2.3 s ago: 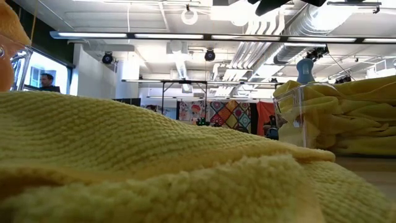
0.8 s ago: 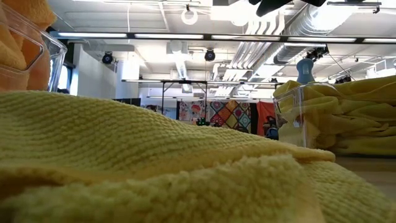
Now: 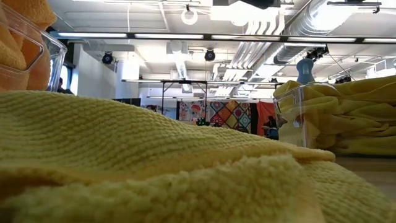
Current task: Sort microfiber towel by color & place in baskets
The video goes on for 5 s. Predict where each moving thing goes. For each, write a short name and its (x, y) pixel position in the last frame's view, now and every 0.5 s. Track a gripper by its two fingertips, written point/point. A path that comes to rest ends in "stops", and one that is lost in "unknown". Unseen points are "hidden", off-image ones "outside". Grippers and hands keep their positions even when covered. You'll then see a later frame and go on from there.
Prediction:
yellow microfiber towel: (161, 170) (161, 170) (167, 180) (211, 154) (255, 129) (294, 106) (311, 96) (328, 86) (336, 102) (335, 100) (335, 98)
robot's left gripper: outside (23, 23)/(1, 8) (24, 22)/(1, 7) (26, 22)/(3, 7) (37, 20)/(19, 6) (65, 18)/(54, 5) (109, 12)/(107, 1) (157, 19)/(160, 9) (161, 29)/(166, 19) stops
robot's right gripper: outside outside/(181, 31) (186, 185)/(203, 172) (251, 191)/(252, 189) (281, 101)/(281, 101) (291, 79)/(291, 79) (340, 33)/(340, 33) (342, 72)/(342, 72) (334, 119)/(333, 119) (332, 103)/(330, 106) (328, 69)/(335, 72)

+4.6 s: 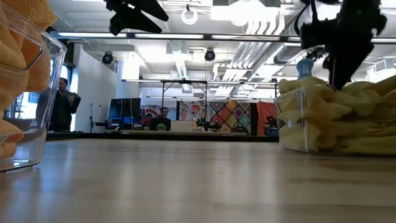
robot's left gripper: (161, 29)/(166, 19) (161, 29)/(166, 18) (161, 29)/(166, 18) (161, 29)/(166, 17) (161, 29)/(166, 17) (161, 29)/(165, 18) (144, 53)/(145, 52) (129, 47)/(129, 47) (112, 45)/(112, 45) (98, 40)/(98, 40) (98, 50)/(98, 50)
robot's right gripper: (333, 93)/(330, 97) (331, 77)/(340, 80) (346, 113)/(355, 115) (309, 64)/(315, 71) (310, 110)/(314, 111) (312, 65)/(315, 73) (320, 63)/(319, 68) (304, 59)/(304, 59) (302, 60)/(302, 60) stops

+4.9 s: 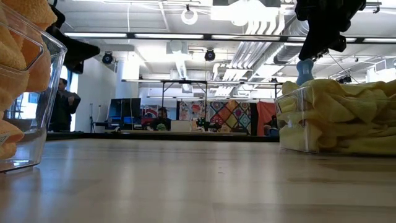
robot's right gripper: (300, 59)/(300, 59) (301, 60)/(301, 60) (299, 52)/(299, 52) (315, 57)/(315, 57) (320, 36)/(320, 36) (315, 49)/(315, 49) stops

